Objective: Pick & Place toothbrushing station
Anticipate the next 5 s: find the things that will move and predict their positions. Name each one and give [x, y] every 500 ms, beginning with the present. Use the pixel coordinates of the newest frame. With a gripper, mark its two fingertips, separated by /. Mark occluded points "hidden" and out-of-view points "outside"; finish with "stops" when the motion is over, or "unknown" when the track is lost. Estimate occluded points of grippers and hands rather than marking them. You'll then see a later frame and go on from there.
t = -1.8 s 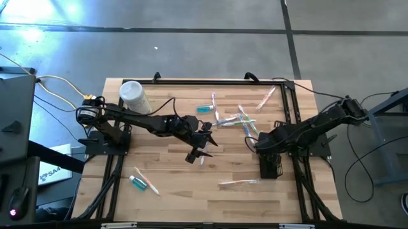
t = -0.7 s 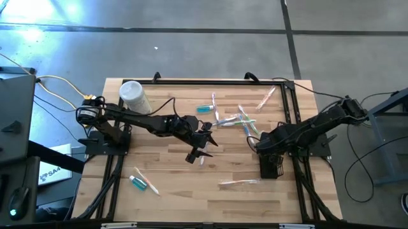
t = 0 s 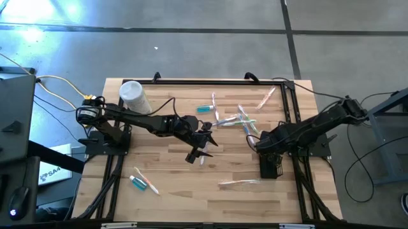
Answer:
robot's left gripper: [217, 147]/[213, 157] [217, 148]/[212, 158] [201, 153]/[196, 162] [172, 165]/[168, 175] [162, 173]/[160, 184] [149, 168]/[148, 179] [142, 179]/[140, 190] [138, 176]/[136, 187] [139, 177]/[136, 187] [140, 183]/[139, 187] [160, 177]/[159, 180]
robot's right gripper: [278, 144]/[280, 140] [279, 147]/[281, 142] [269, 167]/[271, 162] [257, 171]/[256, 165] [254, 170]/[253, 163] [254, 170]/[253, 164] [250, 173]/[248, 167] [242, 176]/[241, 170] [238, 184]/[236, 177] [237, 184]/[235, 178] [229, 169]/[230, 163]

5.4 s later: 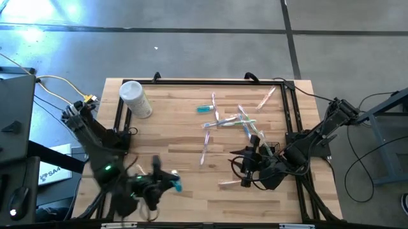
small teal mouthwash bottle with white cap: [177, 182] [197, 192] [197, 192] [197, 192] [201, 186] [202, 185] [204, 183] [210, 176] [209, 178] [206, 184] [205, 186]
robot's left gripper: [183, 177]/[182, 181] [203, 192]/[201, 196] [203, 193]/[201, 197] [202, 192]/[201, 196] [207, 187]/[205, 191] [208, 185]/[207, 189] [208, 184]/[207, 189] [215, 176]/[214, 180] [215, 176]/[214, 180] [211, 186]/[209, 190] [211, 185]/[210, 189]
robot's right gripper: [228, 160]/[230, 154] [222, 168]/[223, 161] [221, 178]/[220, 170] [214, 180]/[214, 163] [214, 188]/[210, 167] [213, 188]/[208, 168] [211, 183]/[205, 166] [211, 184]/[205, 167] [211, 184]/[205, 167] [212, 184]/[208, 173] [213, 186]/[210, 178]

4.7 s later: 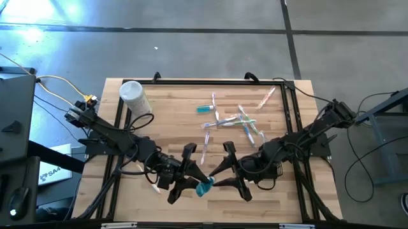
small teal mouthwash bottle with white cap: [205, 186] [205, 186] [205, 186] [205, 185] [206, 184] [208, 181] [208, 181] [209, 181] [210, 179] [226, 159] [254, 150]
robot's left gripper: [211, 185]/[210, 189] [211, 184]/[210, 188] [211, 184]/[210, 188] [212, 184]/[210, 188] [214, 180]/[212, 184] [214, 180]/[212, 184] [215, 179]/[213, 183] [215, 180]/[213, 184] [216, 177]/[212, 188] [213, 160]/[209, 175] [199, 144]/[198, 158]
robot's right gripper: [213, 186]/[210, 178] [213, 187]/[210, 177] [214, 188]/[210, 177] [214, 187]/[210, 176] [213, 184]/[210, 177] [212, 182]/[210, 176] [212, 185]/[206, 166] [210, 179]/[208, 173] [209, 175]/[208, 169] [231, 161]/[231, 156] [262, 155]/[263, 152]

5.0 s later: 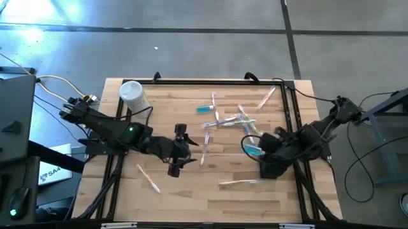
small teal mouthwash bottle with white cap: [254, 150] [259, 163] [262, 163] [265, 162] [268, 162] [268, 161] [268, 158] [269, 155] [271, 156] stops
robot's right gripper: [262, 155]/[263, 152] [272, 168]/[274, 165] [273, 168]/[274, 165] [284, 162]/[286, 158] [284, 164]/[285, 161] [280, 164]/[282, 160] [282, 166]/[284, 163] [276, 161]/[280, 159] [278, 163]/[282, 161] [282, 164]/[285, 162] [279, 160]/[282, 159]

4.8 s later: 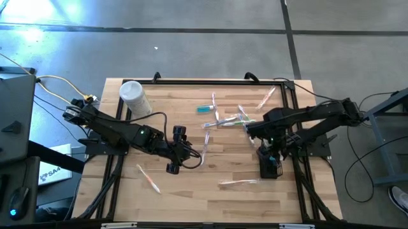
robot's right gripper: [280, 161]/[283, 159] [276, 161]/[280, 159] [275, 159]/[279, 157] [277, 160]/[281, 158] [274, 161]/[278, 159] [272, 161]/[276, 159] [272, 167]/[275, 165] stops

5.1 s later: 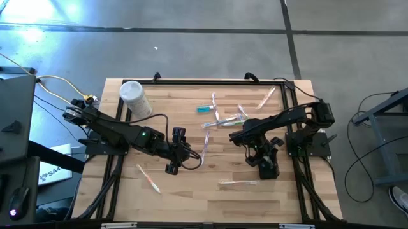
robot's right gripper: [269, 166]/[274, 162] [273, 165]/[278, 162] [276, 165]/[281, 161] [271, 163]/[276, 160] [270, 137]/[272, 135] [266, 140]/[273, 136] [263, 143]/[270, 139] [260, 140]/[266, 137] [262, 138]/[263, 138] stops

